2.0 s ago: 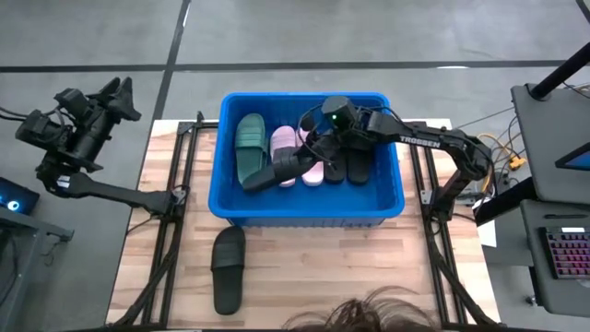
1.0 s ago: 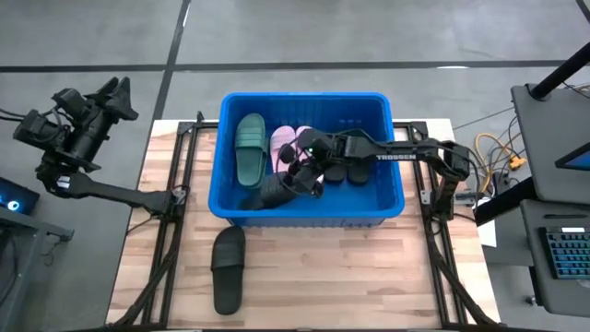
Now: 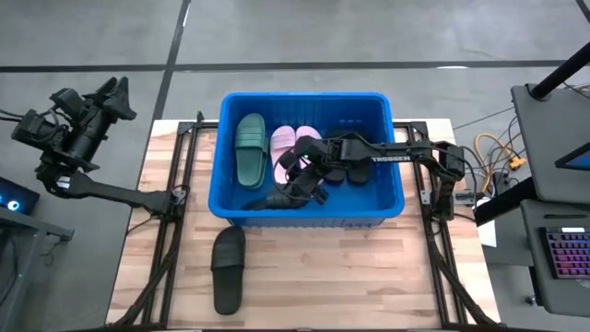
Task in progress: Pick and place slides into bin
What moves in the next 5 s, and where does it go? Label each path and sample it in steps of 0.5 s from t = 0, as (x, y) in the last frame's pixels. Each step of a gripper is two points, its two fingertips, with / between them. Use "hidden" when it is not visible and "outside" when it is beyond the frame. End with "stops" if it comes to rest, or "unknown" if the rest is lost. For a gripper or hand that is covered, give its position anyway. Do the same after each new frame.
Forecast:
robot's left gripper: (132, 80)/(143, 81) (132, 80)/(143, 81) (138, 80)/(148, 82) (171, 100)/(176, 110) (208, 145)/(204, 152) (240, 180)/(237, 189) (234, 229)/(237, 240) (223, 244)/(228, 257) (220, 258)/(225, 270) (223, 265)/(228, 276) (221, 257)/(227, 266)
robot's right gripper: (288, 195)/(283, 189) (302, 198)/(295, 191) (286, 161)/(283, 153) (290, 111)/(288, 102) (324, 111)/(322, 103) (356, 107)/(356, 100) (357, 114)/(357, 109) (344, 123)/(344, 118) (340, 124)/(340, 119) stops

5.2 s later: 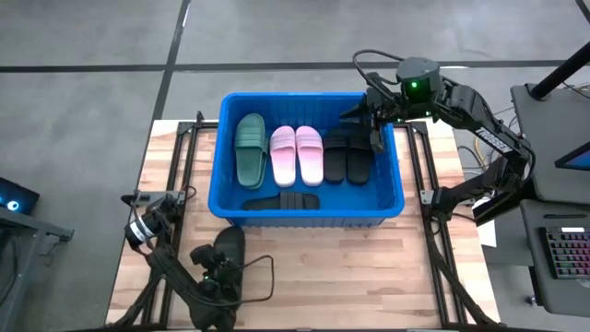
black slide sandal: (228, 269) (234, 279) (240, 276) (243, 232) (229, 223) (233, 253) (239, 272) (250, 268) (258, 260) (267, 251) (272, 248)
robot's left gripper: (221, 253)/(226, 260) (226, 256)/(226, 257) (246, 259)/(246, 259) (241, 200)/(241, 200) (231, 193)/(231, 193) (239, 221)/(239, 221) (250, 247)/(250, 247) (262, 244)/(262, 244) (270, 236)/(270, 236) (277, 222)/(277, 222) (285, 222)/(285, 222)
robot's right gripper: (339, 122)/(339, 118) (339, 122)/(339, 117) (339, 120)/(339, 116) (353, 141)/(350, 136) (347, 157)/(341, 140) (325, 175)/(317, 160) (316, 221)/(305, 209) (297, 229)/(287, 218) (303, 234)/(292, 224) stops

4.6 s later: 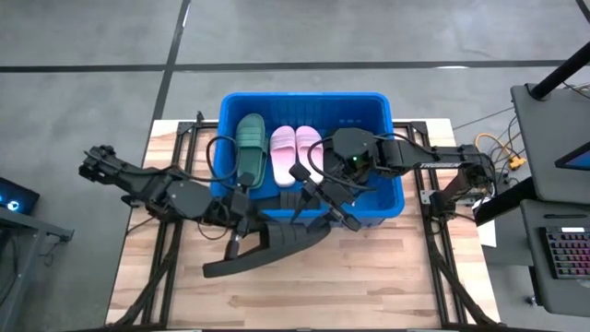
black slide sandal: (268, 249) (273, 248) (275, 240) (274, 223) (275, 205) (276, 189) (274, 186) (273, 193) (272, 198) stops
robot's left gripper: (278, 223)/(278, 223) (285, 222)/(285, 222) (285, 215)/(285, 219) (271, 189)/(270, 200) (249, 173)/(246, 187) (231, 162)/(226, 175) (237, 166)/(234, 177) (235, 157)/(233, 167) (240, 156)/(240, 166) stops
robot's right gripper: (303, 234)/(293, 225) (300, 230)/(297, 227) (299, 218)/(298, 218) (300, 203)/(300, 203) (299, 187)/(299, 187) (293, 177)/(293, 176) (277, 177)/(277, 177) (286, 187)/(286, 187) (285, 199)/(285, 199) (286, 202)/(282, 200) (292, 204)/(286, 200)

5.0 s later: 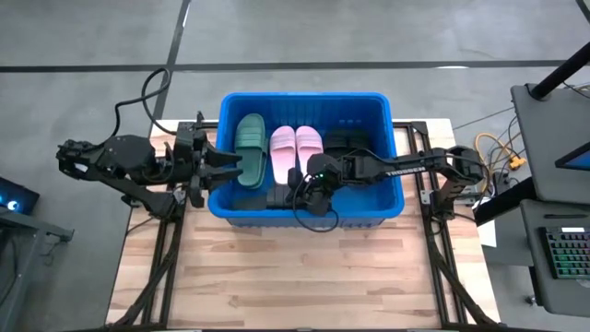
robot's right gripper: (292, 204)/(286, 200) (295, 190)/(289, 185) (287, 197)/(287, 196) (284, 204)/(284, 204) (286, 202)/(286, 202) (286, 208)/(286, 208) (285, 205)/(285, 205) (278, 176)/(278, 176) (324, 131)/(324, 131) (387, 154)/(387, 154) (399, 168)/(399, 168)

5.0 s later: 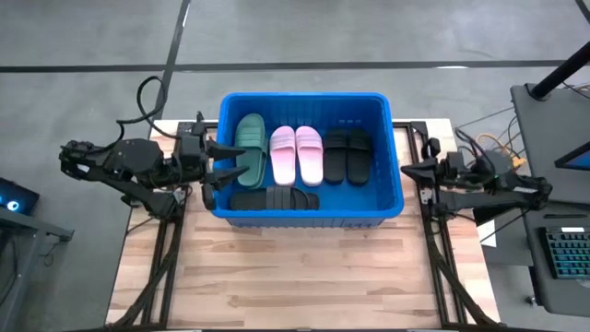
robot's left gripper: (245, 151)/(248, 164) (248, 152)/(251, 165) (248, 151)/(251, 165) (263, 162)/(264, 170) (253, 156)/(253, 156) (242, 174)/(242, 174) (219, 168)/(219, 168) (223, 174)/(223, 174) (227, 189)/(227, 189) (231, 194)/(231, 194) (231, 193)/(231, 193)
robot's right gripper: (399, 168)/(399, 168) (388, 180)/(388, 180) (385, 183)/(385, 183) stops

